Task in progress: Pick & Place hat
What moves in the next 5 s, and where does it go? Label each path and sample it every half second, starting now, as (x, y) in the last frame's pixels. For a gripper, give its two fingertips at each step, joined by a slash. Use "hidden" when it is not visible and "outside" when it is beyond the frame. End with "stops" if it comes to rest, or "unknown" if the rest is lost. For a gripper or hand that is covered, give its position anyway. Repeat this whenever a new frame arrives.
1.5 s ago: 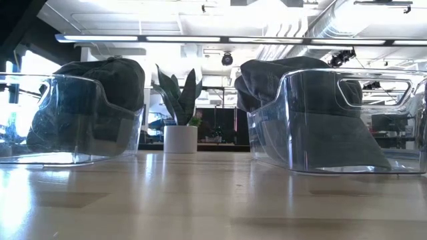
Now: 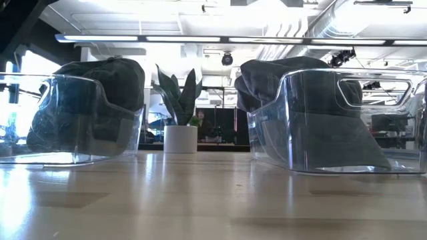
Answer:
dark baseball cap: hidden hidden hidden hidden hidden hidden hidden hidden (115, 15) (107, 32) (99, 49)
robot's left gripper: outside outside outside outside outside outside outside outside outside outside (127, 17)/(127, 17)

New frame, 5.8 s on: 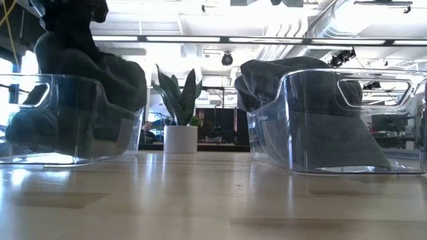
dark baseball cap: (80, 77) (80, 76) (80, 76) (81, 71) (83, 80) (83, 82) (84, 87) (87, 95) stops
robot's left gripper: (99, 65)/(101, 60) (106, 43)/(109, 31) (96, 58)/(102, 43) (108, 46)/(108, 43) (103, 58)/(102, 57) (108, 50)/(105, 40) (50, 38)/(45, 25) (57, 81)/(57, 81) (78, 21)/(78, 20) outside outside

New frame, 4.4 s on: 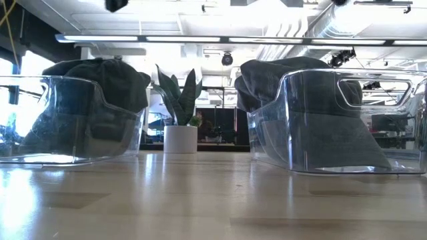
robot's left gripper: outside outside outside outside outside (108, 4)/(108, 4) (88, 19)/(88, 19) (98, 32)/(98, 32) (112, 44)/(112, 44) (108, 61)/(108, 61) (107, 61)/(107, 61)
robot's right gripper: outside outside (351, 27)/(350, 27) (343, 71)/(343, 71) (340, 74)/(339, 75) stops

